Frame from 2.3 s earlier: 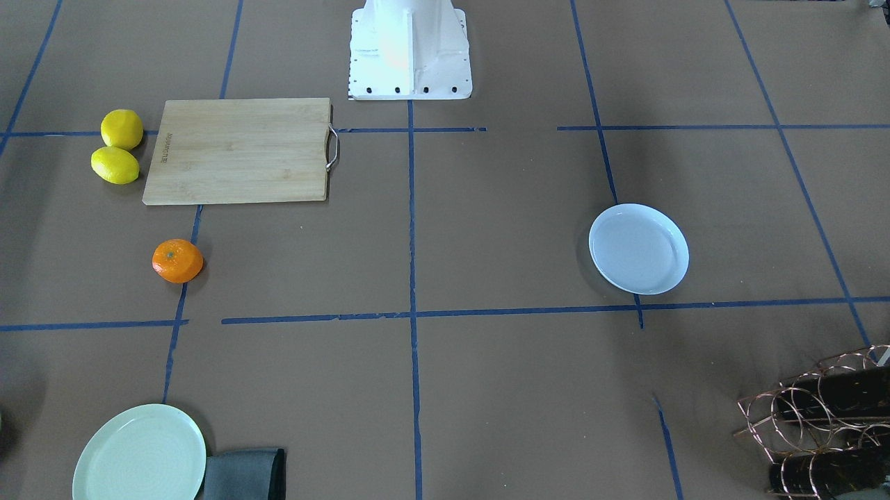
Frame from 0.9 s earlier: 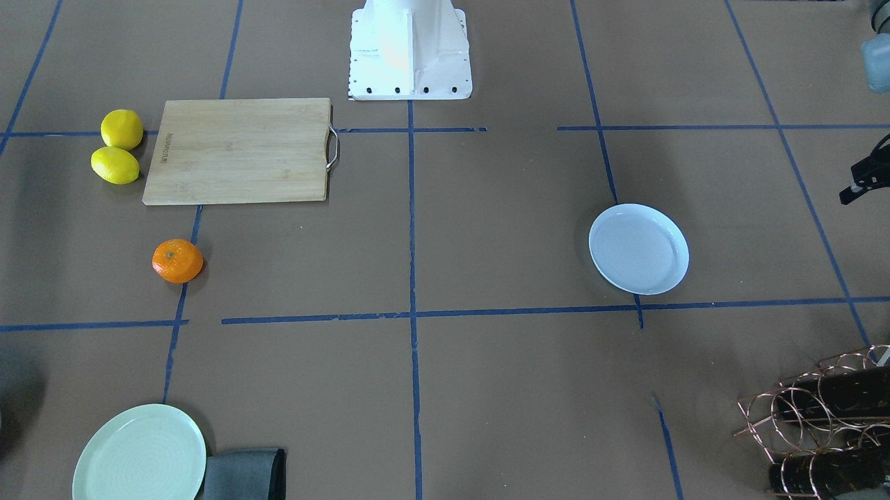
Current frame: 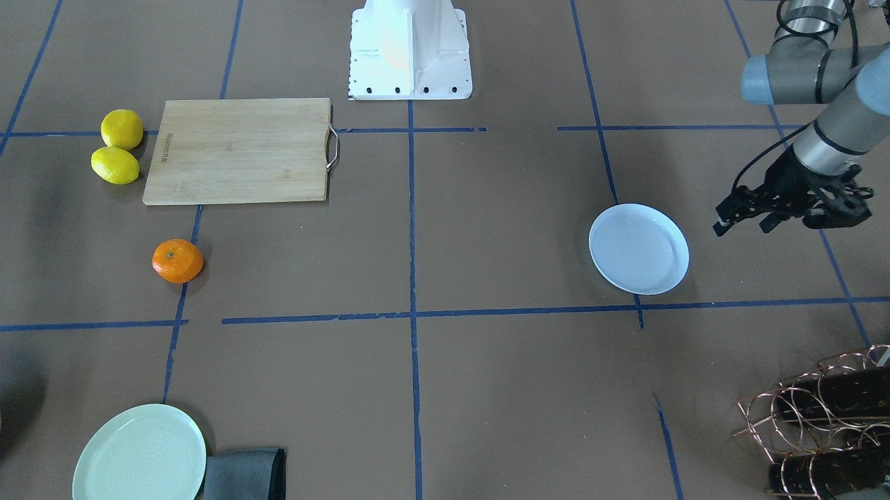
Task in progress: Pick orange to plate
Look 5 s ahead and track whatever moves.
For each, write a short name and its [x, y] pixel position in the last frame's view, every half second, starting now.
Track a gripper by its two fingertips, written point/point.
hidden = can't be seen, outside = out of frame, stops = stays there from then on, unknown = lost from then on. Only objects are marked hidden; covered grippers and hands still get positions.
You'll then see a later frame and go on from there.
pale blue plate: [638, 249] [638, 249] [638, 249] [639, 248] [641, 241] [643, 233] [626, 233] [545, 253] [487, 262] [450, 261] [413, 260]
robot's left gripper: [762, 231]/[719, 232] [712, 230]/[673, 236] [703, 234]/[668, 240] [692, 236]/[659, 241] [678, 238]/[667, 240] [673, 233]/[672, 233] [686, 219]/[685, 220] [581, 238]/[581, 239] [487, 247]/[485, 247] [457, 236]/[456, 236] [459, 228]/[448, 233]
robot's right gripper: outside outside outside outside outside outside outside [88, 272]/[30, 278] [149, 272]/[92, 276] [156, 271]/[99, 275] [157, 271]/[100, 275]

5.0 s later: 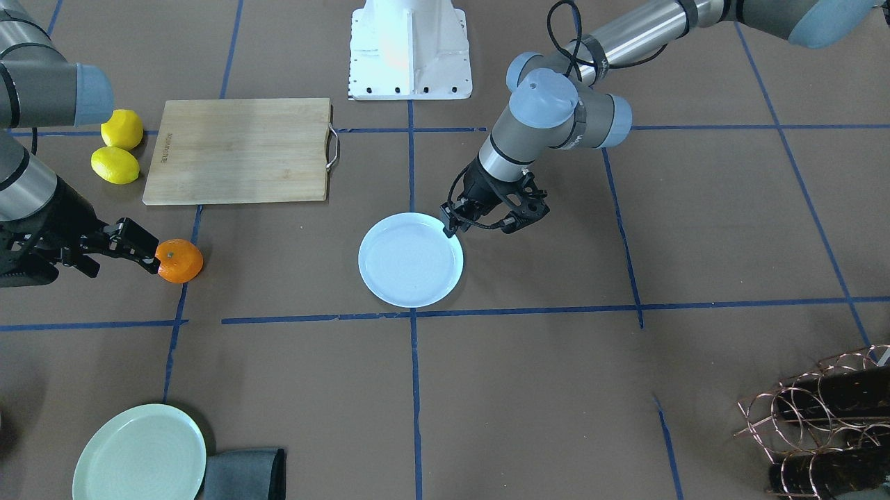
orange: [178, 260] [178, 260] [178, 260] [178, 260] [182, 258] [196, 249] [211, 241] [245, 237] [313, 239] [360, 247] [400, 256]
robot's left gripper: [460, 227]/[446, 232] [496, 217]/[456, 227] [535, 229]/[491, 237] [544, 232]/[499, 240] [545, 234]/[500, 241] [552, 237]/[506, 244] [598, 239]/[548, 240] [623, 229]/[574, 229] [721, 226]/[667, 223] [829, 222]/[766, 220] [888, 215]/[821, 213]
robot's right gripper: [157, 271]/[101, 275] [178, 269]/[122, 272] [201, 263]/[147, 267] [195, 263]/[142, 266] [204, 262]/[152, 265] [203, 261]/[156, 264] [219, 245]/[176, 249] [267, 233]/[225, 240] [349, 237]/[308, 245] [408, 246]/[368, 254] [423, 253]/[384, 259]

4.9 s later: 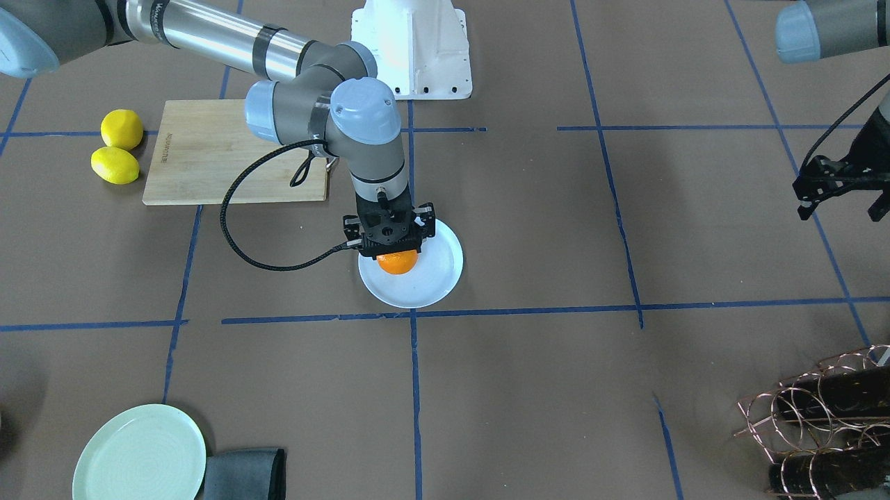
robot's left gripper: [880, 216]/[814, 215] outside/[829, 212] outside/[832, 210] outside/[852, 190] outside outside outside outside outside outside outside
robot's right gripper: [420, 251]/[381, 258] [431, 252]/[386, 259] [407, 237]/[354, 244] [270, 224]/[207, 233] [86, 230]/[14, 249] outside outside outside outside outside outside

